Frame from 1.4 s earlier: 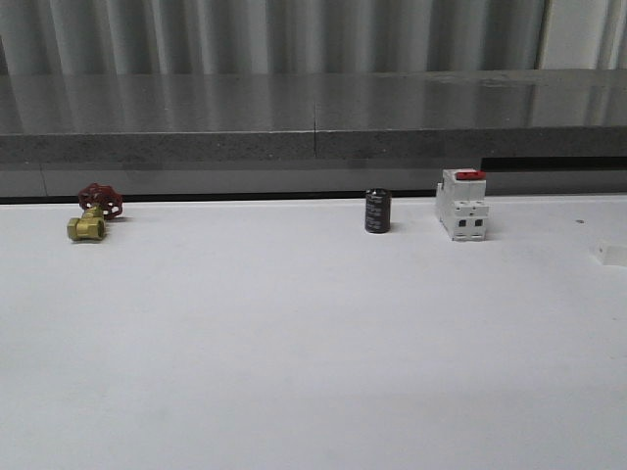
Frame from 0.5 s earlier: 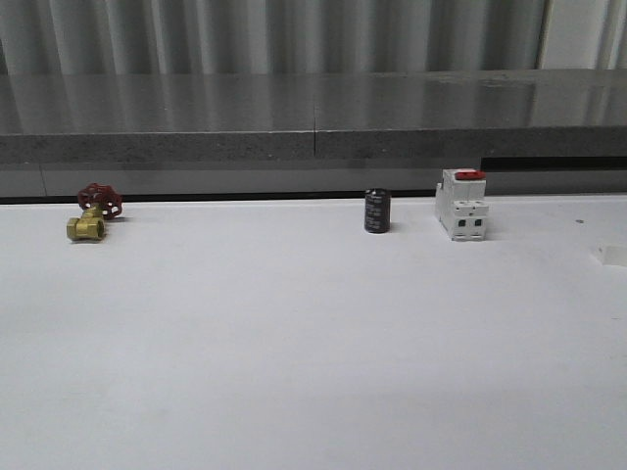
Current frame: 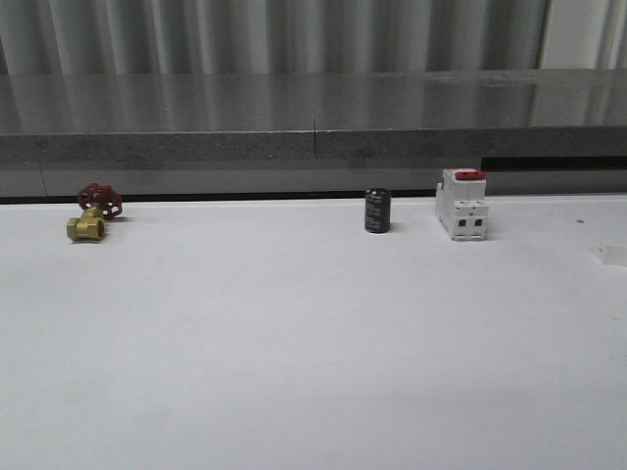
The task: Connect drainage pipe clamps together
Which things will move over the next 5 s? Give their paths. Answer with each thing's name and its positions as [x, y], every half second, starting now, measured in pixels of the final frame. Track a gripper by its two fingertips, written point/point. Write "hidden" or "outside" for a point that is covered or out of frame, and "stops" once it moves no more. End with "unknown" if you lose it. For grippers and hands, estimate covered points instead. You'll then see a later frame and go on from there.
white half-ring pipe clamp: hidden hidden hidden hidden hidden hidden hidden [8, 190] [77, 221] [183, 281] [205, 295]
robot's left gripper: outside outside outside outside outside outside outside outside [72, 226]/[90, 223] [158, 298]/[178, 296] [163, 298]/[188, 295]

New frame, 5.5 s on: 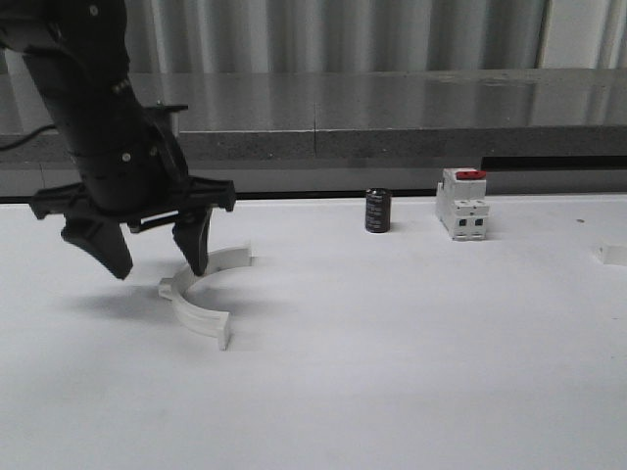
robot's left gripper: [138, 272]/[194, 270] outside/[22, 62] outside outside outside stops

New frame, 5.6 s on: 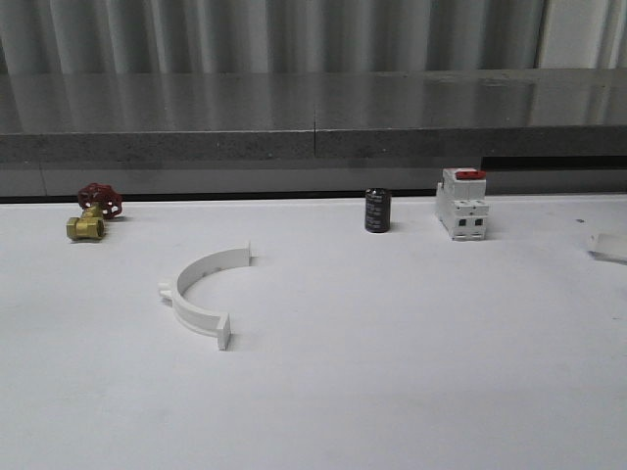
white half-ring pipe clamp: [612, 247] [491, 225] [366, 238] [302, 270] [277, 279] [276, 279] [275, 282] [271, 293] stops
robot's right gripper: outside [552, 221]/[577, 223] [380, 230]/[402, 231] [318, 260]/[339, 260] [306, 265]/[328, 266] [304, 265]/[325, 266] [304, 268]/[326, 269] [299, 279]/[321, 280] [286, 281]/[329, 284] [280, 240]/[329, 243] [414, 126]/[465, 124]

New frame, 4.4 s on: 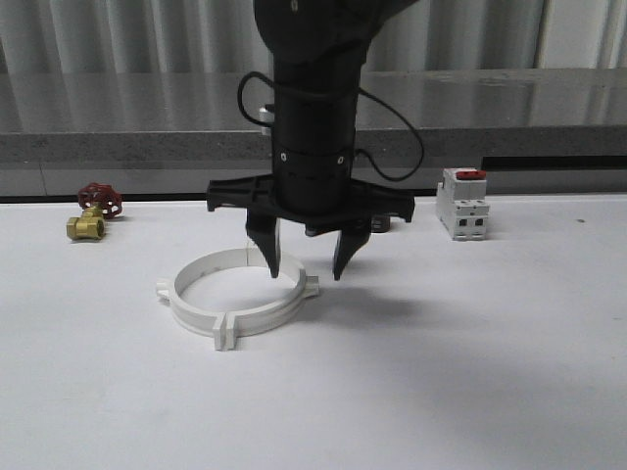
robot's right gripper: [282, 267]/[331, 271] [370, 140]/[420, 140] outside outside outside outside outside outside outside outside outside

